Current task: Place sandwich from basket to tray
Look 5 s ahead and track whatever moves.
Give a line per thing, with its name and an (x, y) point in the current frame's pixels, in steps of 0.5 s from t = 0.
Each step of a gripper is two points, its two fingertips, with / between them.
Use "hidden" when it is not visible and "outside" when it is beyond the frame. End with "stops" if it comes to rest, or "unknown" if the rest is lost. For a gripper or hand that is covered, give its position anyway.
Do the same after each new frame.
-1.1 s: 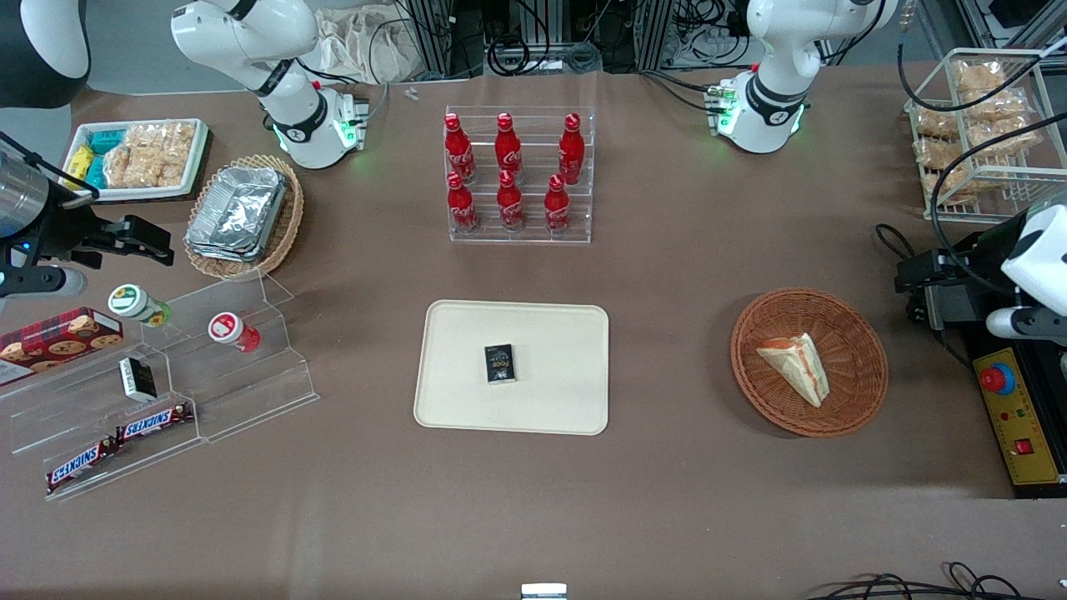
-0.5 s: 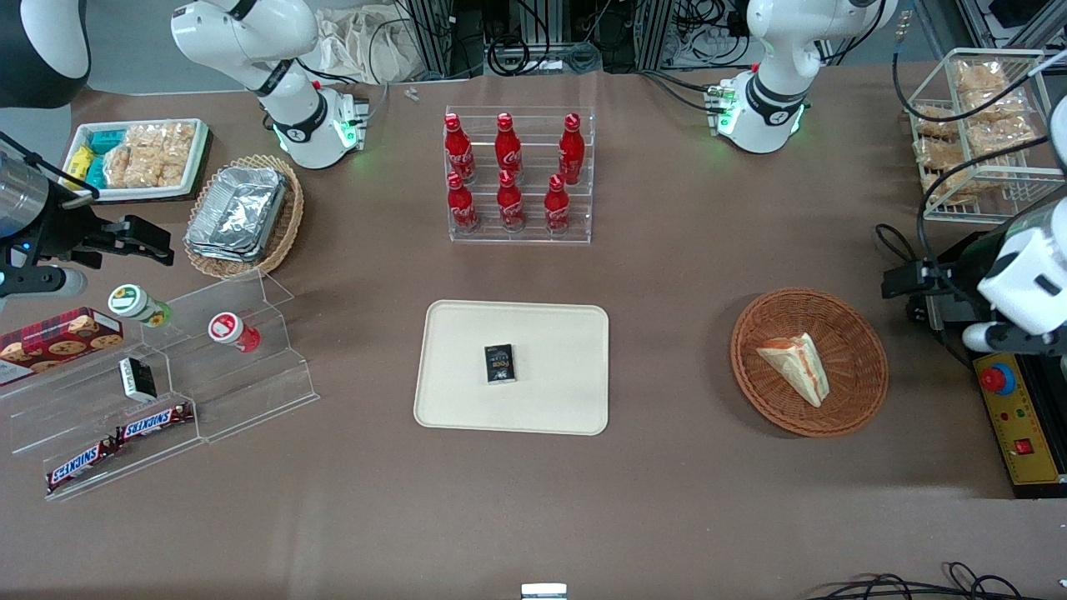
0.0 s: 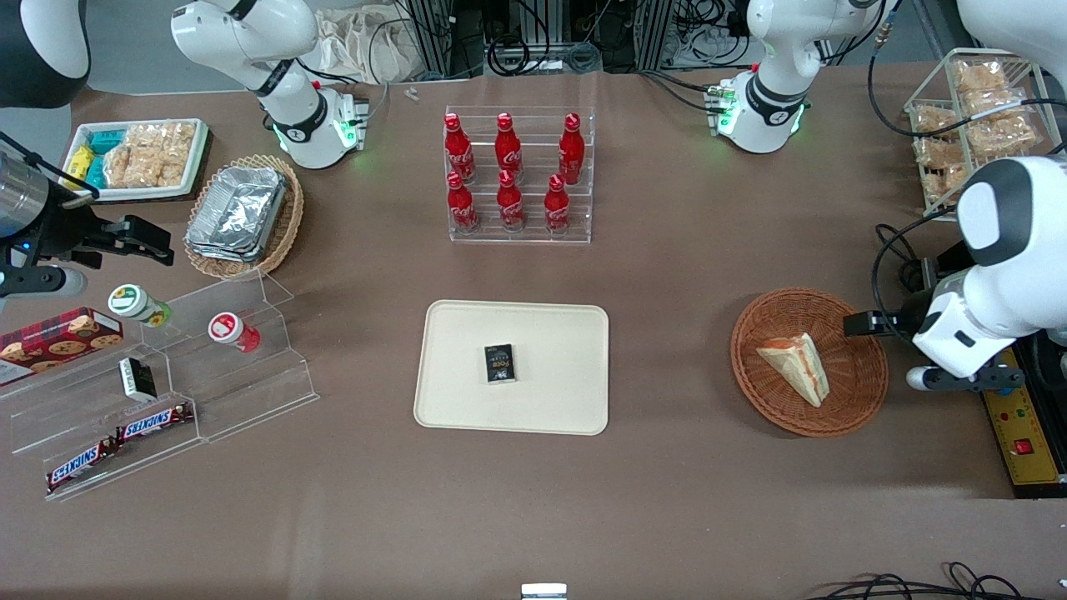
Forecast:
wrapped triangular sandwich: (797, 365) (797, 365) (797, 365) (797, 365) (798, 364) (807, 349) (830, 324) (800, 318) (696, 335) (624, 347) hidden
gripper: (847, 338)/(902, 337) (815, 352)/(861, 341) (801, 370)/(839, 351) (794, 378)/(828, 356) (795, 377)/(819, 361) (812, 354)/(821, 349) (841, 324)/(848, 321) (808, 313)/(816, 310) (681, 315)/(690, 315) (601, 342)/(608, 344) (586, 357)/(593, 358)

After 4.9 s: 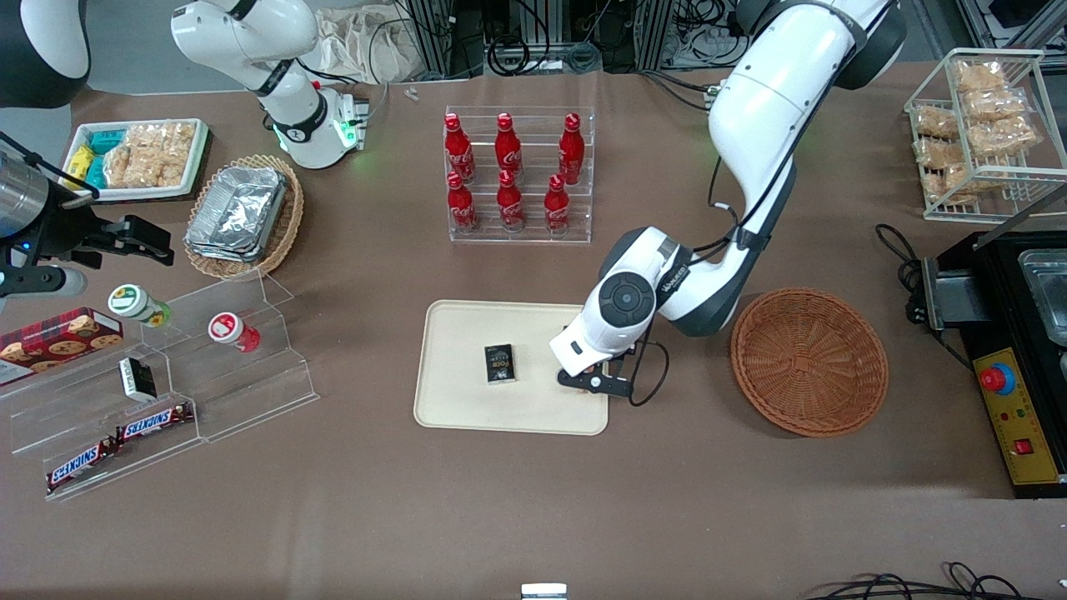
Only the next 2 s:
gripper: (587, 354)/(594, 355) (580, 359)/(595, 361) (577, 344)/(623, 350) (661, 307)/(719, 312) (769, 280)/(835, 288)

